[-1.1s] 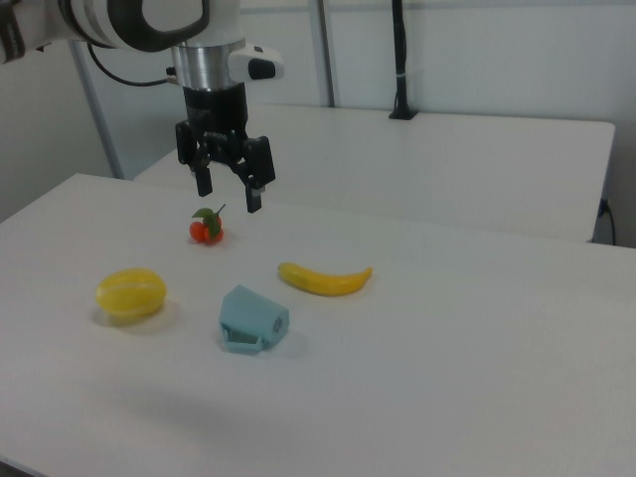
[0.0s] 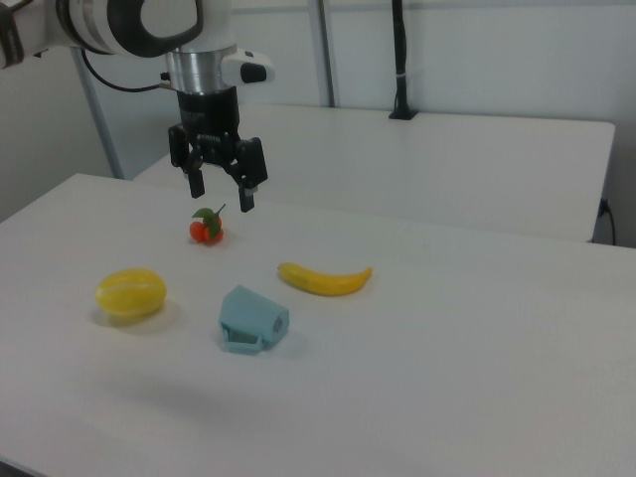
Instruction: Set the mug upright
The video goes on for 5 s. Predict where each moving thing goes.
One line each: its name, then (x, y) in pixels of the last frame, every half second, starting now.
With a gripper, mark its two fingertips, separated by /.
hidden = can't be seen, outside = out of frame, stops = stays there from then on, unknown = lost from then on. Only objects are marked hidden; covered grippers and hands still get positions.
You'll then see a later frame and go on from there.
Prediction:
light blue mug: (253, 319) (253, 319) (253, 319) (253, 319) (253, 319) (253, 319) (253, 319) (254, 319) (254, 319) (247, 306) (246, 300)
gripper: (247, 210)/(202, 197) (242, 206)/(198, 197) (236, 212)/(201, 208) (243, 241)/(211, 250) (237, 269)/(209, 278) (237, 279)/(212, 290) (243, 283)/(222, 294) (252, 296)/(232, 308) (253, 302)/(242, 308) (251, 294)/(248, 296) (255, 289)/(253, 289)

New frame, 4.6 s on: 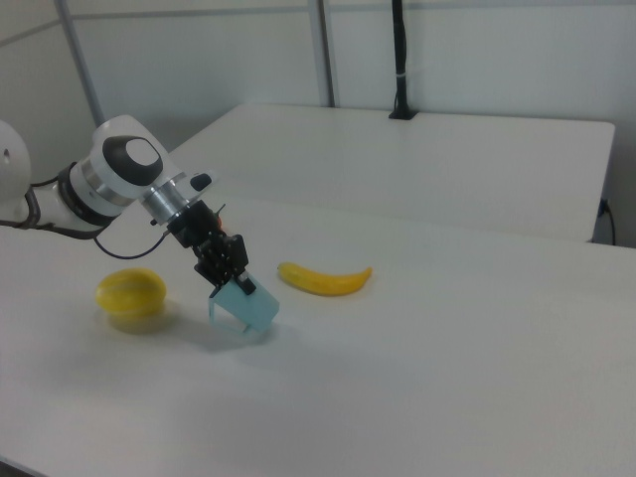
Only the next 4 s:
gripper: (253, 292)/(250, 294) (254, 290)/(252, 290) (255, 292)/(252, 289) (258, 303)/(251, 295) (262, 305)/(246, 288) (263, 270)/(234, 246) (279, 223)/(238, 199) (284, 220)/(241, 198) (280, 218)/(237, 199)

